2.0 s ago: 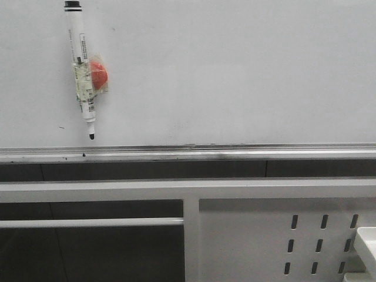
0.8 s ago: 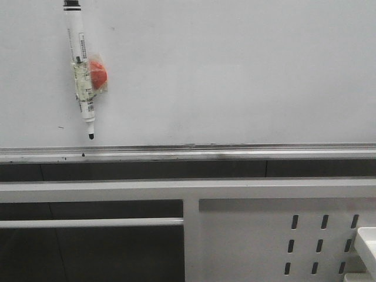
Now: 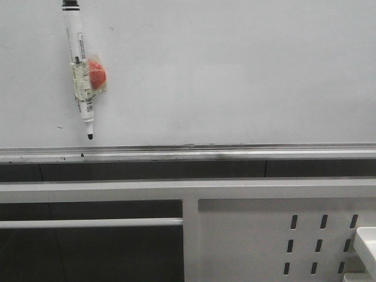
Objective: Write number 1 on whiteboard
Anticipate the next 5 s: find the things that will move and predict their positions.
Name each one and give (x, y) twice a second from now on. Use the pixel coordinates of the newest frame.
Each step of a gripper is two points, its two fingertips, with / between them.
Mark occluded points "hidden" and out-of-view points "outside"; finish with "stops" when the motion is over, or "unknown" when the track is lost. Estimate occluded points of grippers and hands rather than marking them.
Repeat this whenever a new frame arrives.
white marker with taped red magnet: (84, 70) (84, 70) (84, 70) (84, 70) (84, 70) (84, 70) (102, 75) (124, 80) (154, 111) (188, 125) (205, 112)
robot's left gripper: outside outside outside/(14, 60) (42, 98)/(61, 97) (64, 134)/(82, 135) (73, 117)/(92, 116) (100, 112)/(115, 113) (120, 125)/(126, 126) (147, 163)/(150, 171) (158, 175)/(161, 185) (179, 155)/(181, 164)
robot's right gripper: outside outside outside outside outside outside outside outside (375, 25)/outside (244, 30)/(273, 18) (235, 34)/(260, 24)

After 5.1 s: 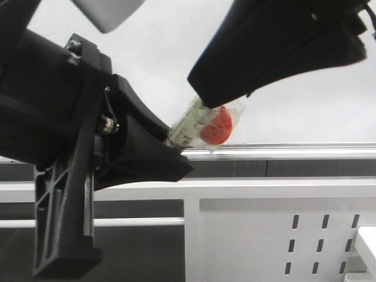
white marker with taped red magnet: (207, 109) (207, 109) (222, 66) (256, 8) (218, 2) (207, 23) (228, 67) (202, 77) (158, 59) (154, 54) (151, 50)
robot's left gripper: (180, 154)/(183, 163) (180, 152)/(184, 165) (129, 81)/(145, 105) outside outside outside outside outside (92, 66)/(103, 88) (117, 95)/(128, 117) (124, 84)/(136, 104)
robot's right gripper: (237, 33)/(258, 24) (247, 34)/(253, 31) outside outside outside outside (274, 15)/(282, 13) (252, 1)/outside outside outside outside

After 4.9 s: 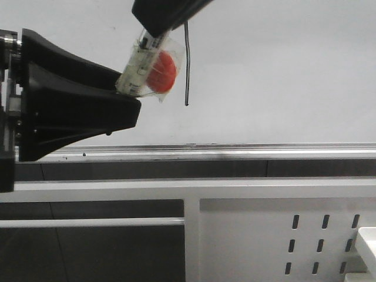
white marker with taped red magnet: (151, 50) (150, 50) (128, 53) (49, 63) (48, 90) (58, 76) (58, 76) (56, 80) stops
robot's left gripper: (121, 85)/(133, 104) (137, 99)/(140, 106) (125, 110)/(128, 115) (52, 95)/(57, 94) (56, 129)/(62, 129) (66, 114)/(72, 114) (65, 115)/(73, 114) (66, 127)/(84, 127) (28, 152)/(46, 155) (29, 141)/(29, 141) (51, 97)/(51, 97)

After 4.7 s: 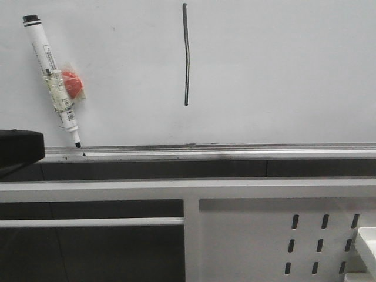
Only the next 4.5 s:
robot's left gripper: (35, 143)/(35, 143) (31, 70)/(31, 70) outside stops

